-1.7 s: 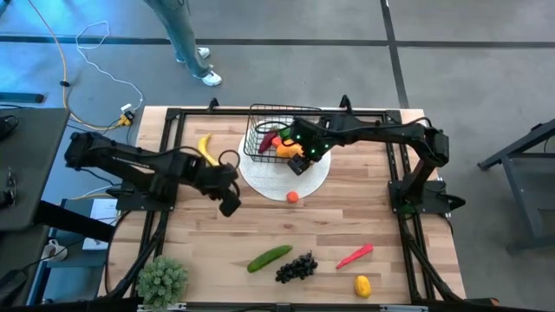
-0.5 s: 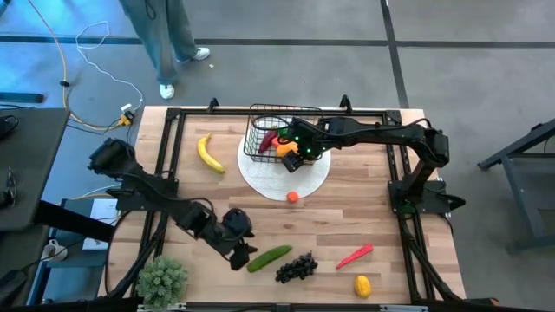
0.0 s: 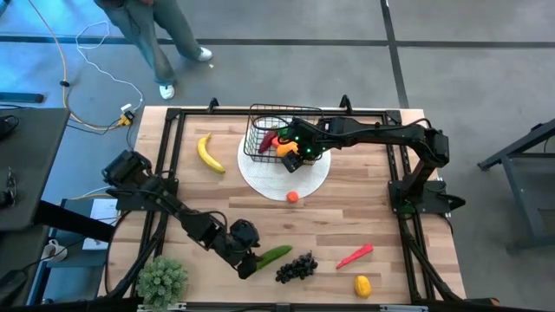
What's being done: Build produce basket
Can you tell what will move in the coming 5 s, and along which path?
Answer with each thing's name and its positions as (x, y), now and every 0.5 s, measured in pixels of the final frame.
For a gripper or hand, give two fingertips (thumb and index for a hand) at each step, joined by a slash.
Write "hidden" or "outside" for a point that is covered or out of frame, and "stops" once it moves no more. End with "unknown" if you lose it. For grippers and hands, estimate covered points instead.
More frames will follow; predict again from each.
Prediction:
green cucumber: (269, 257) (270, 255) (270, 253) (270, 245) (270, 232) (271, 200) (271, 166) (267, 134) (266, 118) (266, 124) (266, 136)
hand on the left: outside outside (188, 21)/(183, 32) (192, 27)/(188, 39) (199, 38)/(196, 51) (202, 33)/(200, 45) (209, 22)/(207, 34) (218, 6)/(215, 17) (219, 1)/(216, 9) (214, 5)/(210, 14) (207, 11)/(204, 22)
robot's left gripper: (260, 247)/(263, 260) (260, 252)/(263, 265) (261, 253)/(262, 260) (262, 256)/(263, 262) (260, 237)/(262, 243) (260, 203)/(263, 209) (261, 170)/(265, 175) (259, 143)/(263, 147) (258, 125)/(263, 127) (258, 129)/(264, 131) (259, 130)/(266, 133)
robot's right gripper: (289, 161)/(298, 154) (289, 161)/(299, 154) (290, 161)/(299, 155) (291, 165)/(300, 158) (295, 165)/(304, 157) (298, 145)/(308, 139) (300, 137)/(311, 132) (303, 127)/(314, 122) (307, 122)/(317, 116) (311, 117)/(322, 111) (317, 120)/(327, 114)

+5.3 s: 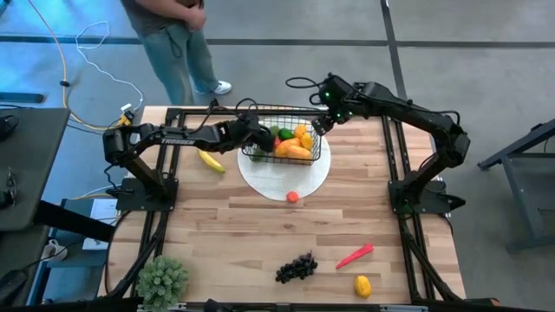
small red-orange fruit: (292, 197) (292, 197) (292, 197) (292, 197) (292, 197) (292, 197) (293, 198) (299, 203) stops
hand on the left: (204, 15)/(199, 27) (190, 35)/(185, 48) (188, 44)/(183, 58) (193, 45)/(188, 59) (193, 48)/(188, 62) (194, 50)/(188, 64) (194, 49)/(189, 63) (191, 47)/(187, 62) (187, 47)/(183, 62) stops
robot's left gripper: (260, 131)/(268, 134) (265, 120)/(272, 125) (251, 112)/(257, 120) (239, 122)/(244, 130) (232, 127)/(237, 135) (224, 130)/(229, 138) stops
robot's right gripper: (321, 123)/(331, 116) (323, 136)/(333, 130) (315, 154)/(325, 149) (301, 172)/(311, 164) (291, 186)/(302, 179) (288, 194)/(298, 187) (287, 197)/(298, 191) (288, 200)/(296, 195) (292, 204)/(299, 199) (294, 212)/(305, 205) (297, 212)/(306, 207)

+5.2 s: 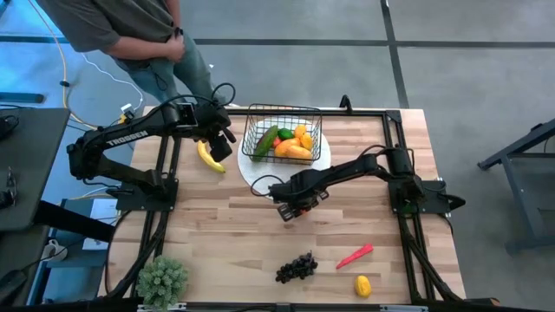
small red-orange fruit: (301, 206) hidden hidden hidden hidden hidden hidden (294, 133) stops
hand on the left: (183, 45)/(179, 60) (183, 45)/(179, 60) (183, 45)/(179, 60) (184, 46)/(179, 61) (184, 46)/(179, 61) (184, 46)/(179, 61) (184, 46)/(179, 61) (184, 46)/(179, 61) (183, 45)/(179, 60) (182, 38)/(178, 53) (183, 21)/(180, 34)
robot's left gripper: (220, 130)/(225, 139) (220, 131)/(225, 139) (216, 129)/(225, 140) (213, 131)/(223, 141) (212, 133)/(224, 139) (212, 133)/(224, 139) (209, 143)/(222, 147) (202, 152)/(215, 155) (195, 162)/(208, 165) (195, 166)/(209, 164) (200, 161)/(211, 156)
robot's right gripper: (298, 212)/(304, 209) (293, 199)/(297, 196) (279, 168)/(282, 164) (287, 136)/(289, 132) (293, 123)/(295, 120) (292, 133)/(294, 129) (292, 137)/(296, 128) (292, 133)/(298, 124) (294, 127)/(300, 119) (297, 121)/(303, 112) (297, 120)/(302, 111)

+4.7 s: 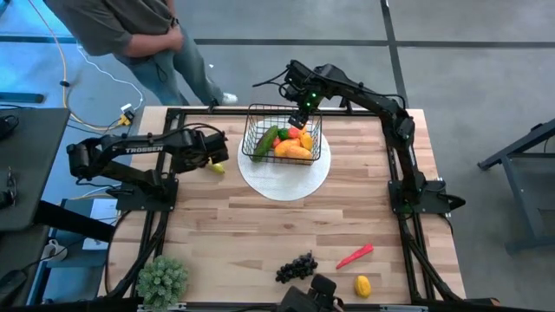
yellow banana: (206, 154) (206, 154) (206, 156) (204, 157) (202, 156) (210, 138) (222, 123) (236, 116) (250, 110) (256, 118) (259, 130)
hand on the left: (181, 35)/(178, 49) (185, 12)/(181, 24) outside outside outside outside outside outside outside outside outside
robot's left gripper: (199, 165)/(212, 161) (199, 160)/(210, 154) (199, 164)/(210, 158) (199, 163)/(206, 161) (198, 159)/(204, 158) (201, 144)/(207, 143) (224, 122)/(229, 123) (242, 110)/(246, 111) (250, 111)/(255, 112) (253, 113)/(259, 114) (253, 113)/(262, 116)
robot's right gripper: (297, 121)/(302, 111) (297, 121)/(302, 111) (297, 121)/(302, 111) (297, 121)/(302, 111) (300, 117)/(306, 108) (305, 110)/(313, 101) (303, 111)/(312, 103) (305, 108)/(315, 99) (311, 101)/(320, 93) (314, 99)/(323, 90) (317, 101)/(326, 92)

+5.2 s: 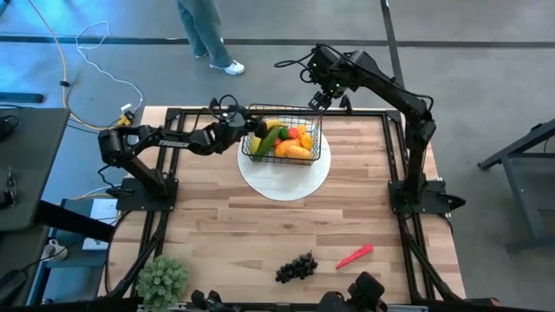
red chili pepper: (356, 255) (356, 255) (356, 255) (356, 255) (356, 255) (356, 255) (356, 255) (356, 255) (354, 253) (349, 250) (338, 243)
robot's left gripper: (252, 113)/(262, 115) (256, 98)/(266, 102) (235, 89)/(245, 95) (232, 103)/(240, 111) (236, 112)/(243, 120) (233, 117)/(240, 124) (229, 126)/(236, 133) (230, 129)/(238, 135) (230, 128)/(238, 135) stops
robot's right gripper: (322, 101)/(330, 91) (326, 101)/(335, 92) (322, 129)/(331, 120) (332, 170)/(341, 160) (354, 212)/(361, 201) (363, 241)/(363, 227) (368, 259)/(364, 245) (369, 257)/(365, 244) (367, 256)/(364, 247) (365, 254)/(364, 251) (352, 252)/(352, 249)

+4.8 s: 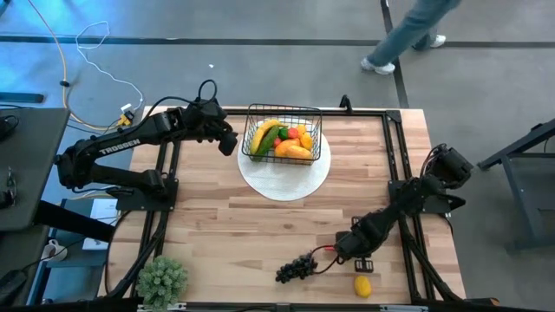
red chili pepper: (345, 248) (325, 230) (300, 190) (288, 146) (281, 123) (279, 133) (278, 142) (276, 148) stops
robot's left gripper: (230, 127)/(237, 134) (229, 123)/(236, 132) (230, 124)/(236, 133) (230, 124)/(236, 133) (229, 124)/(236, 132) (227, 122)/(235, 130) (227, 122)/(235, 130) (228, 121)/(235, 129) (228, 121)/(235, 130) (235, 130)/(240, 140) (240, 141)/(244, 151)
robot's right gripper: (359, 253)/(358, 251) (337, 239)/(337, 237) (307, 203)/(308, 201) (289, 153)/(290, 150) (288, 122)/(289, 119) (283, 129)/(282, 126) (281, 141)/(278, 134) (283, 131)/(280, 122) (295, 127)/(300, 118) (299, 164)/(307, 159) (307, 208)/(316, 203)

